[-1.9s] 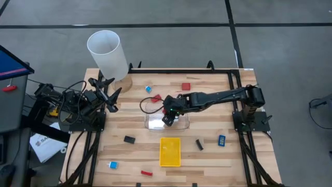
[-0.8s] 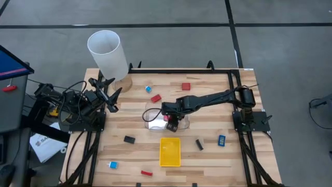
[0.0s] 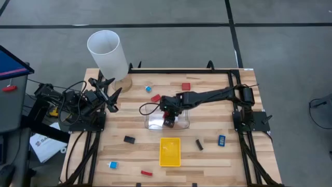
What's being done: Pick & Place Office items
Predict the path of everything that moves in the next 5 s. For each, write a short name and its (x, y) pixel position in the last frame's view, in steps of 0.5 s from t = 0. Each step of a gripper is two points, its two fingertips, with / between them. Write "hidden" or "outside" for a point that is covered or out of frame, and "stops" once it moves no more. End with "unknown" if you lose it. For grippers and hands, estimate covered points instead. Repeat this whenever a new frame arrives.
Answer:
robot's right gripper: (166, 118)/(169, 113) (168, 119)/(170, 114) (168, 118)/(171, 112) (171, 119)/(173, 113) (170, 120)/(173, 111) (165, 113)/(168, 104) (173, 92)/(179, 84) (190, 79)/(192, 70) (190, 86)/(190, 78) (186, 88)/(187, 80) (186, 88)/(187, 79)

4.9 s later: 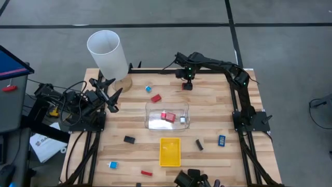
red charger block: (186, 86) (186, 85) (186, 84) (186, 84) (186, 84) (186, 83) (186, 83) (187, 82) (196, 82) (199, 78) (175, 103)
robot's right gripper: (186, 88)/(187, 79) (188, 92)/(189, 83) (188, 90)/(189, 81) (188, 92)/(188, 82) (188, 86)/(189, 77) (187, 88)/(188, 79) (187, 89)/(188, 80) (187, 86)/(189, 80) (196, 87)/(197, 82) (195, 87)/(197, 82) (175, 108)/(176, 101)

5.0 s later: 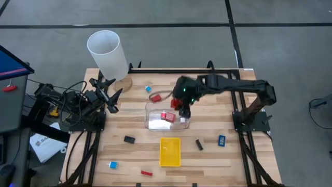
red charger block: (175, 103) (165, 113) (166, 113) (167, 114) (168, 115) (169, 114) stops
robot's right gripper: (175, 108)/(176, 101) (166, 118)/(166, 111) (162, 118)/(163, 112) (166, 120)/(167, 114) (168, 121)/(169, 115) (170, 118)/(171, 111) (170, 118)/(172, 111) (169, 118)/(171, 110) (167, 119)/(168, 110) (167, 113)/(169, 104) (178, 118)/(181, 108)

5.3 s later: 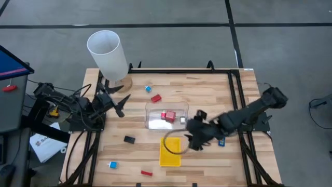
robot's left gripper: (125, 86)/(131, 94) (152, 94)/(156, 101) (155, 86)/(158, 94) (144, 73)/(149, 80) (148, 64)/(152, 71) (146, 63)/(148, 70) (143, 74)/(141, 80) (145, 85)/(142, 91) (152, 83)/(147, 88) (148, 84)/(142, 90) (151, 84)/(145, 90)
robot's right gripper: (184, 133)/(187, 123) (189, 150)/(190, 139) (193, 155)/(194, 144) (196, 158)/(197, 146) (199, 156)/(199, 144) (200, 158)/(200, 146) (201, 159)/(201, 147) (209, 170)/(207, 157) (211, 172)/(209, 159) (219, 181)/(215, 167) (224, 185)/(219, 171)

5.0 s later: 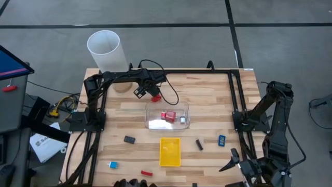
robot's left gripper: (151, 84)/(145, 90) (151, 86)/(145, 91) (151, 86)/(147, 90) (149, 88)/(146, 91) (151, 79)/(148, 82) (157, 93)/(156, 97) (161, 114)/(160, 118) (158, 115)/(158, 120) (159, 116)/(159, 121) (161, 114)/(160, 122) (152, 123)/(150, 130)

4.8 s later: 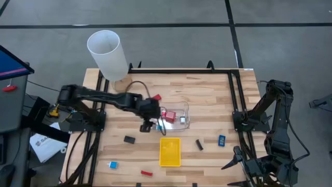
robot's left gripper: (157, 116)/(156, 124) (141, 134)/(139, 143) (125, 150)/(125, 158) (113, 159)/(113, 171) (116, 158)/(114, 170) (116, 160)/(115, 172) (116, 162)/(116, 167) (152, 153)/(152, 158) (173, 121)/(173, 126) (162, 118)/(162, 123) (158, 114)/(158, 118)
robot's right gripper: (227, 184)/(222, 169) (226, 184)/(221, 169) (226, 181)/(221, 166) (228, 176)/(223, 161) (228, 177)/(222, 162) (230, 179)/(224, 164) (230, 179)/(225, 164) (230, 179)/(225, 164) (230, 179)/(225, 164) (232, 181)/(226, 166) (234, 182)/(227, 167)

